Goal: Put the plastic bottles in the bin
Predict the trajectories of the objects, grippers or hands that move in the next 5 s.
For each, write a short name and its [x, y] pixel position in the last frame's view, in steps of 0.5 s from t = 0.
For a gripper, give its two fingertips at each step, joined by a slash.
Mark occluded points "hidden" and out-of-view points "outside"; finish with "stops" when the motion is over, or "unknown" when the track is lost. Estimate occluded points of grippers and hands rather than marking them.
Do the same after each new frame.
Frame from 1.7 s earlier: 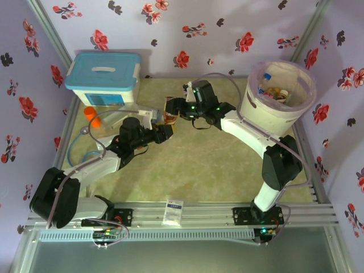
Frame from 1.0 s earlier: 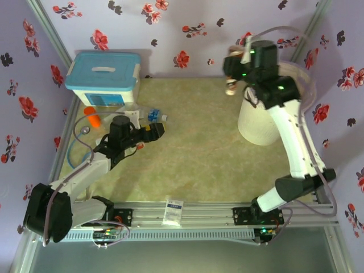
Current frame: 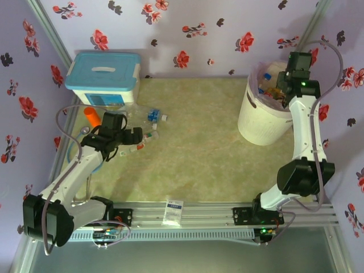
brown label bottle: [289, 96] [291, 97] [293, 98] hidden hidden hidden [300, 98] stops
square bottle with red and white label: [138, 143] [138, 143] [140, 143] [147, 139] [150, 138] [150, 138] [154, 128] [162, 123] [165, 123] [167, 123] [173, 116]
blue label bottle: [147, 114] [147, 114] [148, 114] [150, 110] [151, 108] stops
robot's left gripper: [117, 133]/[137, 132] [115, 138]/[135, 138] [117, 141]/[137, 143] [128, 145]/[147, 148] [135, 147]/[154, 151] [141, 148]/[153, 150] [145, 138]/[156, 140] [157, 135]/[165, 137] [161, 133]/[169, 135] [163, 134]/[170, 136] [158, 132]/[174, 137]
robot's right gripper: [286, 80]/[298, 83] [280, 88]/[296, 90] [276, 87]/[299, 90] [266, 76]/[289, 79] [261, 77]/[284, 80] [256, 78]/[278, 81] [224, 90]/[242, 92] [178, 103]/[191, 106] [165, 107]/[174, 111] [167, 108]/[171, 110] [170, 103]/[175, 104]

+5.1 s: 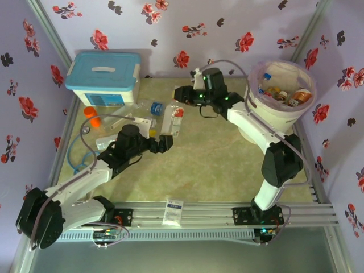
square bottle with red and white label: [174, 114] [228, 81] [281, 74] [287, 80] [286, 83] [285, 85] [274, 79] [269, 83] [269, 85] stops
robot's left gripper: [156, 132]/[172, 136] [149, 134]/[166, 137] [147, 135]/[166, 137] [124, 139]/[144, 136] [114, 144]/[135, 137] [113, 144]/[132, 137] [113, 146]/[133, 139] [113, 147]/[132, 139] [112, 147]/[131, 139] [105, 142]/[126, 138] [96, 139]/[116, 135]
robot's right gripper: [174, 95]/[179, 97] [234, 54]/[241, 55] [298, 49]/[308, 52] [290, 57]/[300, 59] [285, 64]/[294, 65] [293, 63]/[301, 67] [286, 59]/[292, 64] [272, 65]/[282, 72] [282, 66]/[301, 76] [271, 66]/[291, 75] [269, 69]/[289, 77]

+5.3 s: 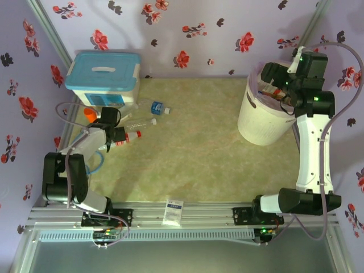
bottle with red cap: [118, 140] [124, 143] [128, 144] [130, 142] [129, 136] [125, 132] [130, 126] [148, 123] [159, 122] [162, 120] [195, 95]
robot's left gripper: [98, 139]/[118, 135] [116, 142]/[136, 140] [118, 152]/[131, 139] [118, 151]/[120, 134] [120, 144]/[122, 132] [118, 137]/[120, 127] [118, 131]/[121, 124] [139, 119]/[143, 113] [149, 119]/[153, 114] [150, 118]/[155, 112] [142, 119]/[152, 108]
robot's right gripper: [268, 69]/[289, 77] [268, 71]/[288, 78] [266, 73]/[286, 80] [267, 73]/[287, 80] [268, 73]/[288, 80] [262, 73]/[283, 79] [194, 98]/[211, 91] [164, 132]/[174, 121] [158, 133]/[167, 124] [159, 127]/[165, 122] [178, 106]/[185, 101]

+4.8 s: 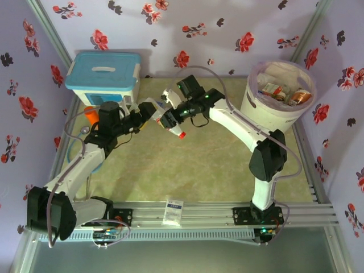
bottle with red cap: [163, 118] [243, 61] [292, 57] [290, 72] [286, 89] [286, 91] hidden hidden hidden hidden hidden
robot's left gripper: [148, 119]/[156, 108] [140, 122]/[151, 112] [139, 124]/[151, 115] [138, 128]/[150, 119] [137, 128]/[150, 120] [134, 129]/[149, 122] [129, 119]/[147, 121] [128, 118]/[143, 124] [129, 123]/[144, 129] [131, 126]/[144, 129] [132, 129]/[141, 131]
robot's right gripper: [162, 123]/[168, 118] [236, 66]/[248, 63] [286, 60]/[298, 61] [281, 71]/[295, 72] [280, 73]/[298, 76] [278, 74]/[291, 76] [262, 74]/[277, 78] [257, 81]/[273, 84] stops

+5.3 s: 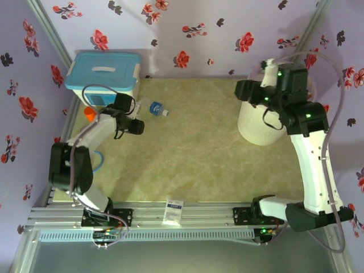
clear unlabelled bottle with white cap: [134, 118] [152, 116] [162, 114] [164, 114] [204, 103] [253, 89] [291, 77] [287, 71] [286, 73] [284, 73] [280, 71]
robot's left gripper: [131, 127]/[140, 129] [152, 128]/[159, 130] [162, 123]/[167, 126] [164, 124]/[169, 127] [161, 122]/[171, 127] [147, 126]/[162, 127] [145, 129]/[160, 130] stops
robot's right gripper: [238, 85]/[254, 86] [177, 102]/[189, 102] [162, 106]/[174, 108] [158, 107]/[168, 109] [160, 104]/[168, 105] [234, 60]/[245, 61] [292, 58]/[304, 62] [279, 61]/[289, 62] [276, 56]/[287, 57] [277, 62]/[289, 61] [274, 71]/[294, 66]

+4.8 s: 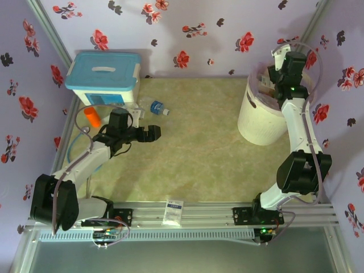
clear unlabelled bottle with white cap: [283, 73] [276, 70] [273, 71] [274, 72] [279, 73] stops
robot's left gripper: [144, 130]/[160, 130] [144, 127]/[160, 128] [145, 128]/[160, 128] [143, 127]/[159, 128] [143, 127]/[159, 128] [141, 128]/[157, 128] [136, 119]/[153, 117] [142, 113]/[158, 105] [148, 116]/[159, 104] [153, 112]/[159, 103] [154, 110]/[162, 104]
robot's right gripper: [277, 67]/[292, 63] [273, 66]/[294, 60] [264, 50]/[280, 48] [257, 64]/[273, 62] [271, 60]/[290, 61] [274, 65]/[287, 69] [270, 72]/[282, 76] [277, 61]/[292, 66] [266, 65]/[282, 68] [263, 76]/[279, 79] [240, 81]/[256, 82]

